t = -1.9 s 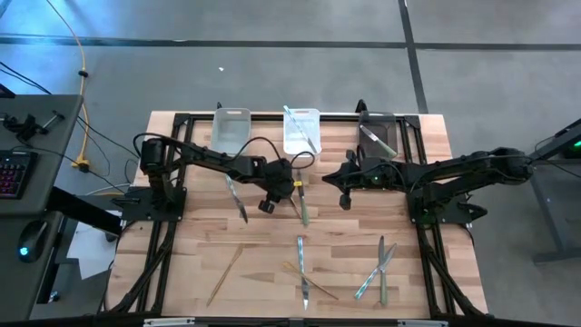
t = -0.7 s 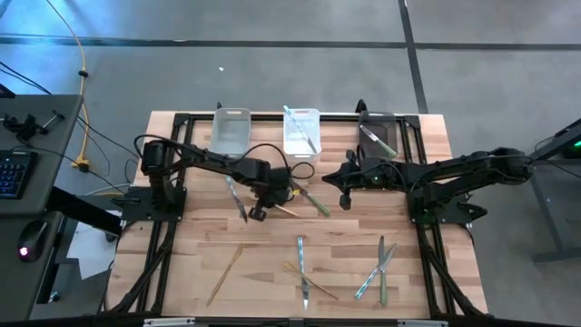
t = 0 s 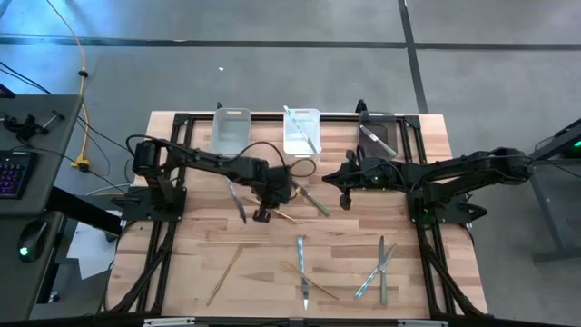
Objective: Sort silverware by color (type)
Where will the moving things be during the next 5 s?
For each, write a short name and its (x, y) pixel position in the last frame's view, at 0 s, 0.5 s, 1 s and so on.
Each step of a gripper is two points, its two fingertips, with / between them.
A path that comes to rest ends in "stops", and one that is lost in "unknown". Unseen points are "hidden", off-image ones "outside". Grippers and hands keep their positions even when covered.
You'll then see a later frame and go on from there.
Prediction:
green-handled knife: (309, 194) (308, 195) (308, 195) (308, 195) (308, 195) (310, 193) (317, 186) stops
thin wooden utensil: (270, 210) (271, 210) (272, 210) (272, 209) (275, 197) (276, 192) (281, 186) (284, 182) (284, 182) (276, 187) (270, 190)
robot's left gripper: (278, 207)/(278, 209) (293, 218)/(290, 225) (289, 220)/(286, 224) (286, 218)/(286, 218) (291, 202)/(291, 203) (285, 170)/(285, 170) (280, 175)/(280, 175) (275, 183)/(275, 183) (272, 188)/(272, 188) stops
robot's right gripper: (322, 180)/(322, 180) (322, 180)/(322, 180) (322, 180)/(322, 180) (322, 180)/(322, 180) (322, 185)/(322, 185) (322, 185)/(322, 185) (319, 191)/(319, 190) (300, 200)/(303, 193) (285, 205)/(289, 198) (289, 203)/(292, 197) (296, 203)/(297, 203)

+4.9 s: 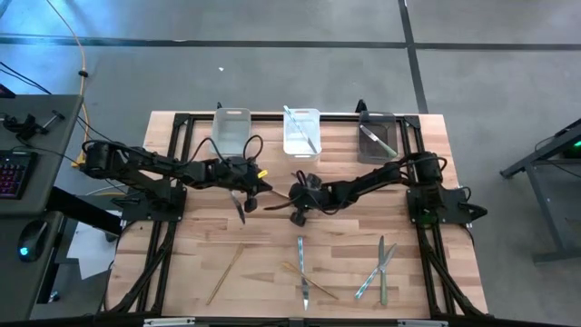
thin wooden utensil: (271, 190) (266, 193) (265, 192) (264, 192) (261, 191) (246, 174) (232, 143) (232, 132) stops
robot's left gripper: (272, 188)/(272, 188) (257, 188)/(257, 192) (253, 184)/(253, 190) (252, 190)/(251, 194) (250, 192)/(250, 192) (248, 184)/(248, 184) (231, 141)/(231, 141) (227, 131)/(227, 131) (226, 136)/(226, 136) stops

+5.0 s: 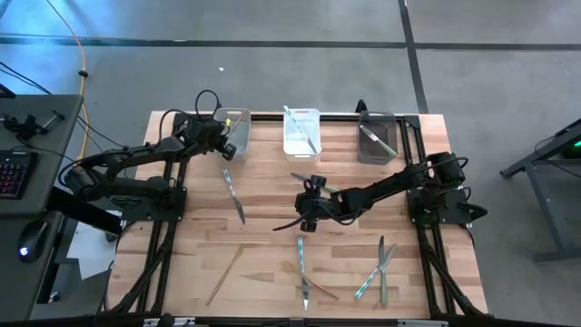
blue patterned knife: (375, 272) (375, 272) (375, 272) (375, 272) (375, 272) (375, 272) (375, 272) (375, 272) (368, 266) (352, 232) (320, 149)
robot's left gripper: (225, 136)/(227, 137) (240, 138)/(240, 138) (249, 168)/(249, 169) (249, 190)/(249, 191) (249, 193)/(249, 193) (248, 196)/(248, 197) stops
robot's right gripper: (297, 202)/(298, 196) (308, 196)/(309, 190) (317, 211)/(317, 210) (326, 236)/(326, 234) (361, 262)/(363, 255) (372, 279)/(371, 267) (374, 279)/(372, 267) (373, 277)/(372, 269) (367, 268)/(367, 268) (344, 231)/(344, 231) (306, 153)/(307, 153)

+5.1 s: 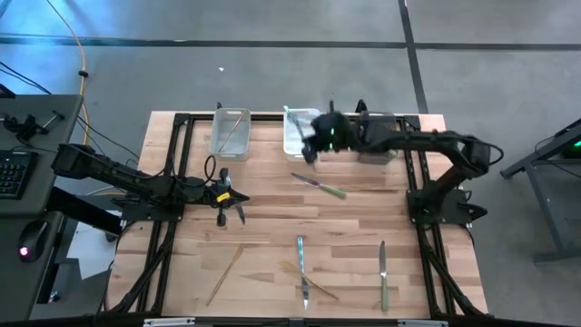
blue patterned knife: (313, 132) (305, 128) stops
robot's left gripper: (249, 199)/(249, 199) (249, 199)/(249, 199) (249, 199)/(249, 199) (249, 198)/(249, 198) (249, 198)/(249, 198) (249, 204)/(249, 204) (252, 211)/(252, 211) stops
robot's right gripper: (303, 141)/(303, 141) (299, 122)/(299, 122) (298, 127)/(299, 126) (295, 126)/(298, 123) (307, 148)/(307, 148) (326, 188)/(326, 188) (331, 198)/(331, 198) (328, 191)/(332, 185) (328, 191)/(333, 185) (331, 189)/(332, 188) (333, 188)/(333, 188)

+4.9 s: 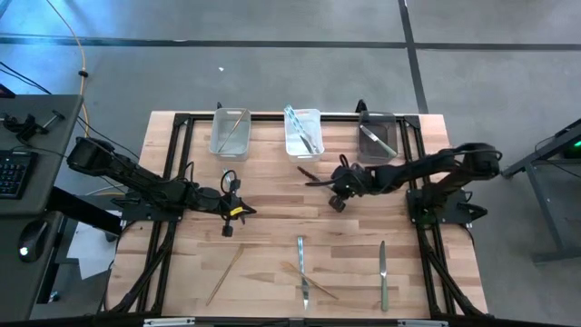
green-handled knife: (323, 183) (328, 182) (330, 183) (330, 183) (326, 181) (322, 183) (329, 186) (332, 189) (334, 190) stops
robot's right gripper: (332, 189)/(332, 188) (338, 187)/(338, 187) (338, 192)/(339, 190) (339, 190)/(342, 187) (336, 189)/(337, 187) (333, 188)/(333, 188) (338, 191)/(338, 191) (343, 200)/(344, 198) (344, 197)/(347, 193) (353, 202)/(358, 193) (356, 203)/(358, 199)

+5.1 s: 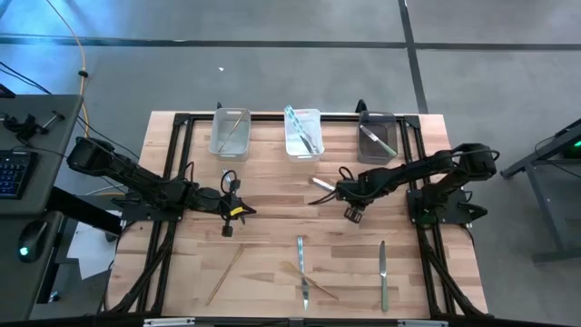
green-handled knife: (338, 191) (360, 184) (382, 156) (379, 138) (377, 135) (375, 135) (373, 139) (374, 144) stops
robot's right gripper: (356, 203)/(357, 201) (348, 199)/(349, 199) (378, 172)/(378, 172) (390, 159)/(390, 159) (392, 158)/(392, 158) (392, 156)/(393, 155) (389, 152)/(392, 150) (380, 151)/(383, 149) (363, 142)/(367, 136) (367, 146)/(370, 140) (368, 149)/(371, 143)

